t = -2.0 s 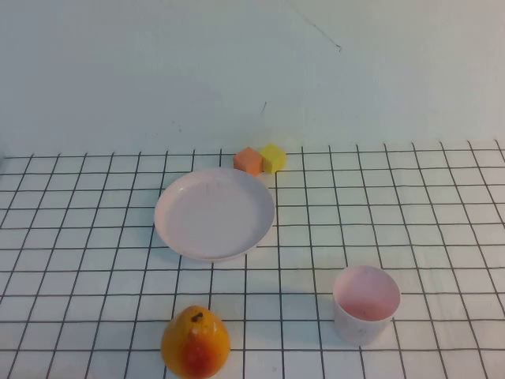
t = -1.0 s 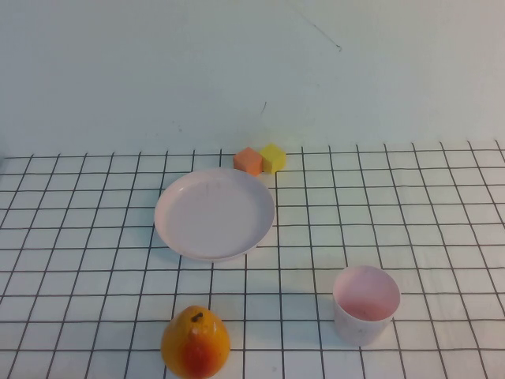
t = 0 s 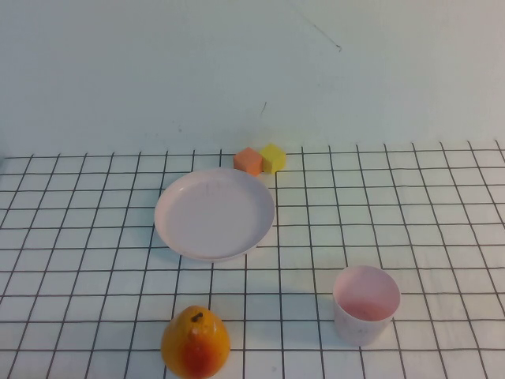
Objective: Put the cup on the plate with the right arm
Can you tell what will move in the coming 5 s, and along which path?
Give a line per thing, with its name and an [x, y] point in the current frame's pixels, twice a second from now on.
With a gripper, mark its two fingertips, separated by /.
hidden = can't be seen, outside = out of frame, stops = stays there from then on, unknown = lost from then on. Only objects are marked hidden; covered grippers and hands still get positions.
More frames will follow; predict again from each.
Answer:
pink cup: [366, 305] [366, 305] [366, 305] [366, 305] [366, 305] [366, 305] [366, 305] [318, 216] [238, 182] [236, 192] [227, 194]
robot's right gripper: outside outside outside outside [483, 287]/[483, 287] [390, 270]/[401, 247] [372, 287]/[380, 272] [333, 202]/[333, 201] [250, 165]/[251, 164] [245, 185]/[246, 184] [230, 166]/[243, 151]

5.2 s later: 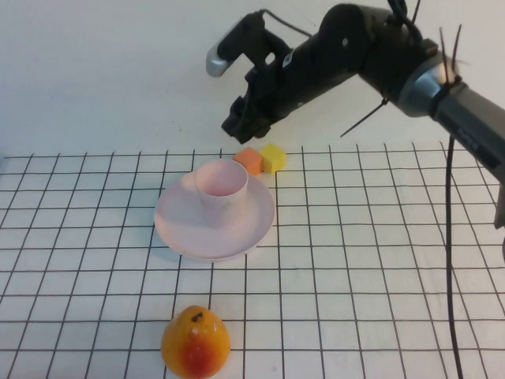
robot's right gripper: [228, 128]/[241, 112] [326, 71]/[327, 70] outside outside outside outside outside outside outside outside outside

